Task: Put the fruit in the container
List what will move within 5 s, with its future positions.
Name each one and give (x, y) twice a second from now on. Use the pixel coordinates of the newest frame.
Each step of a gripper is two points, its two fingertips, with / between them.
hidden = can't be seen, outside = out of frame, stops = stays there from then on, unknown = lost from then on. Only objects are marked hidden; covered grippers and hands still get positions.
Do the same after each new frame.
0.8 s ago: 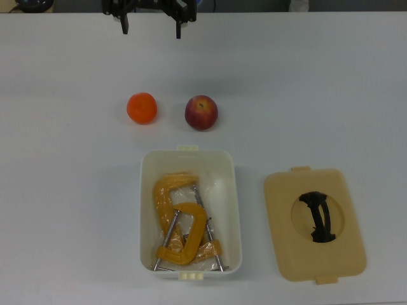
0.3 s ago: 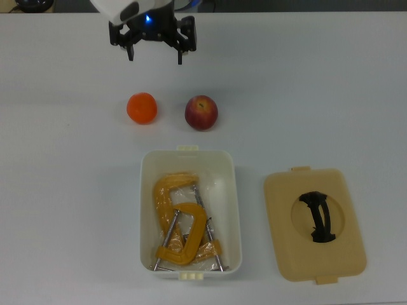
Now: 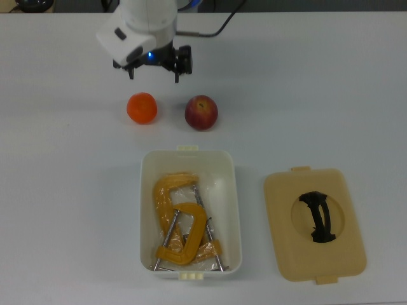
orange: (142, 108) (142, 108) (136, 108) (128, 109) (151, 137) (178, 175) (180, 190) (179, 193) (179, 193) (179, 193) (178, 196)
red apple: (202, 112) (202, 112) (202, 112) (202, 112) (202, 112) (202, 112) (202, 112) (202, 112) (202, 113) (202, 113) (199, 127)
gripper: (134, 75)/(175, 78) (123, 104)/(160, 107) (122, 105)/(156, 107) (106, 106)/(138, 110) (131, 133)/(168, 135) (161, 172)/(200, 171) (166, 116)/(209, 121) (185, 99)/(222, 100) (187, 109)/(222, 108) (187, 111)/(218, 111) (179, 120)/(217, 120)

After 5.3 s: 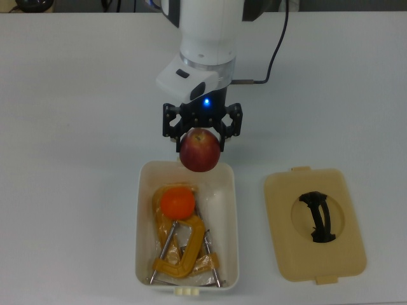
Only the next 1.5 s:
red apple: (200, 150) (177, 154) (189, 204) (204, 267)
gripper: (181, 149)/(219, 149) (157, 152)/(198, 154) (159, 165)/(205, 166) (148, 104)/(194, 111)

